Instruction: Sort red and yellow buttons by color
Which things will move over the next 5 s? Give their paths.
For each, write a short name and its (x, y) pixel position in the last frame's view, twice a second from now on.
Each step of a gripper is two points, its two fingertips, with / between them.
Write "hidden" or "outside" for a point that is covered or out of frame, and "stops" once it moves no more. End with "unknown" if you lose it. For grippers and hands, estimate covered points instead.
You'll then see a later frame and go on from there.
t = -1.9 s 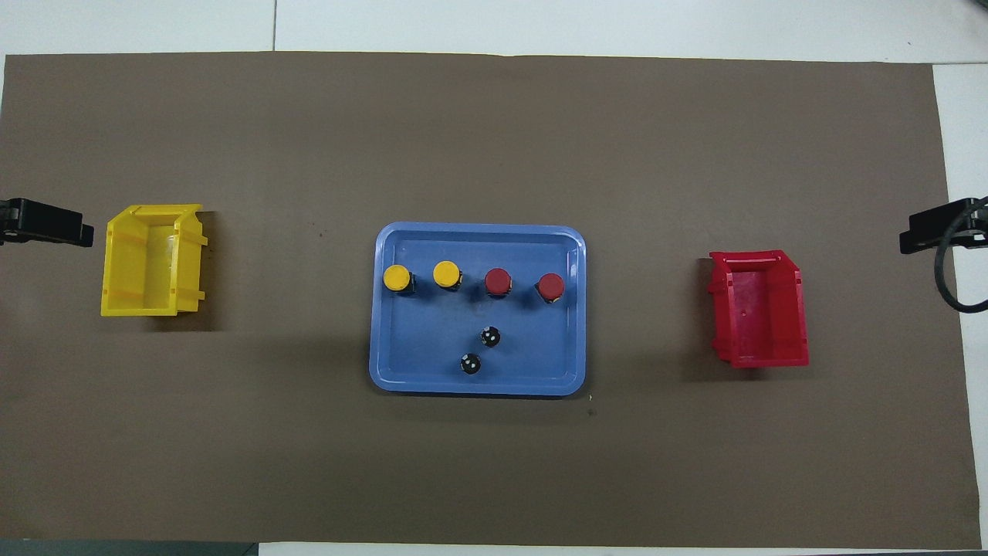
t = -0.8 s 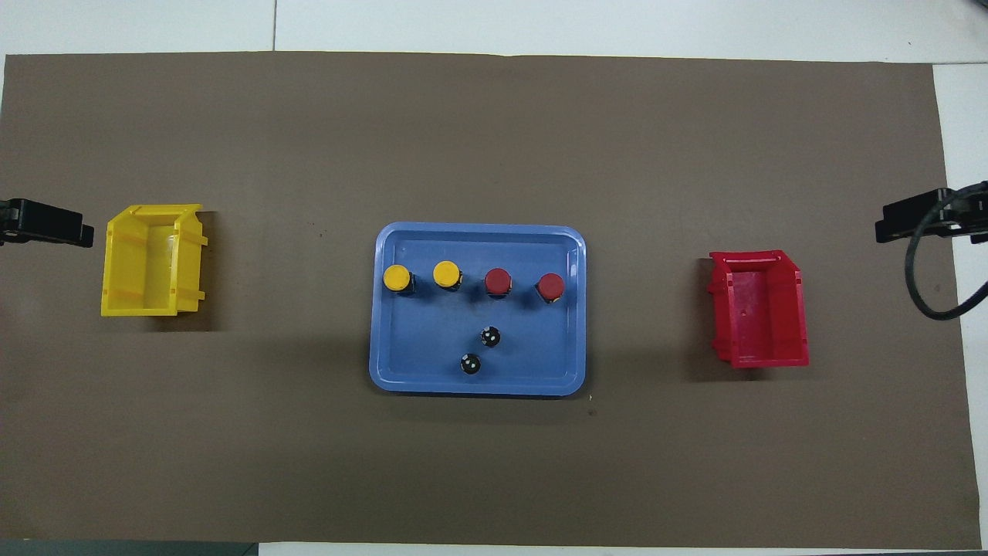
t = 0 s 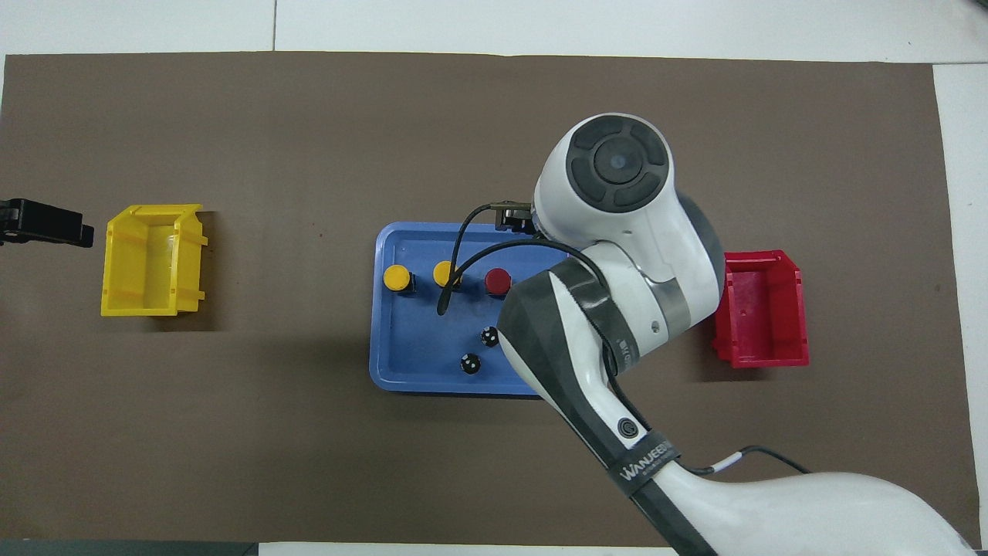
red button: hidden hidden hidden hidden hidden (787, 303) (768, 316) (756, 325) hidden hidden (755, 326)
yellow button: (398, 278) (398, 278) (398, 278) (398, 278) (398, 278) (398, 278) (398, 279) (366, 271) (203, 259) (116, 264) (139, 282)
robot's left gripper: (81, 235)/outside (74, 240)/outside (83, 249)/(0, 251) (188, 229)/(125, 235) (386, 254)/(339, 262) (407, 263)/(364, 270) (413, 269)/(375, 276) (398, 266)/(373, 272) (141, 241)/(111, 245) (125, 253)/(98, 255) (141, 279)/(115, 280)
robot's right gripper: (585, 234)/(521, 229) (574, 272)/(524, 271) (575, 287)/(538, 285) (568, 280)/(543, 279) (734, 248)/(704, 250) (817, 296)/(790, 299) (793, 310)/(768, 314) (779, 320)/(747, 325) (779, 269)/(728, 277) (513, 261)/(466, 257) (506, 255)/(463, 251)

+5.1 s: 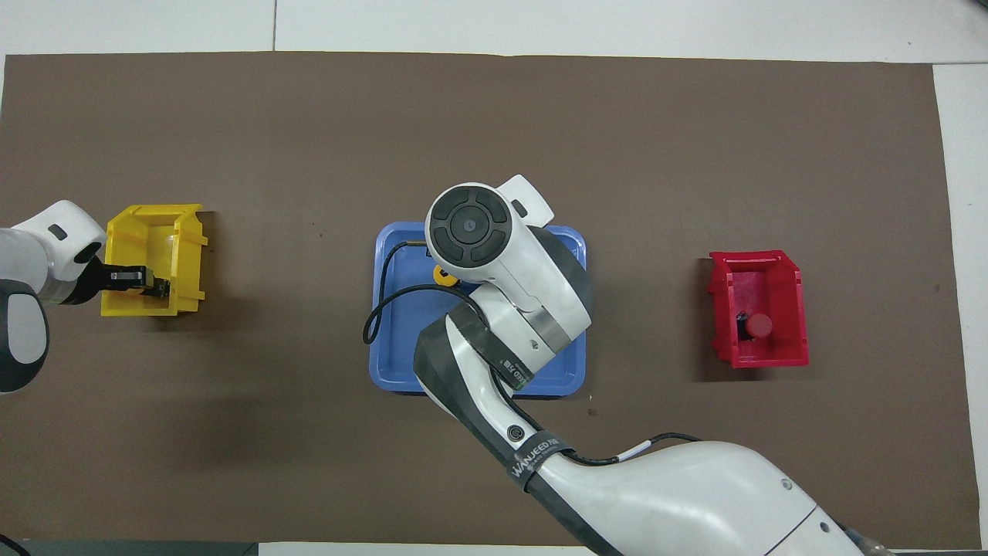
red button: hidden hidden hidden hidden (751, 260) (766, 284) (758, 290) stops
yellow button: (448, 275) (448, 275) (448, 275) (448, 275) (448, 275) hidden hidden (259, 198) (131, 199) (121, 217) (143, 235)
robot's left gripper: (145, 278)/(120, 280) (154, 275)/(107, 277) (133, 236)/(64, 235) (323, 229)/(256, 237) (462, 268)/(405, 278) (457, 266)/(423, 273) (445, 250)/(421, 257) (254, 183)/(225, 191) (119, 186)/(89, 191) (120, 207)/(93, 213) (147, 228)/(121, 233)
robot's right gripper: (508, 257)/(465, 253) (518, 270)/(475, 266) (521, 281)/(485, 279) (552, 250)/(528, 247) (776, 248)/(749, 250) (789, 274)/(765, 277) (773, 281)/(751, 284) (766, 285)/(742, 288) (784, 279)/(742, 286) (842, 272)/(785, 282) outside/(921, 275)

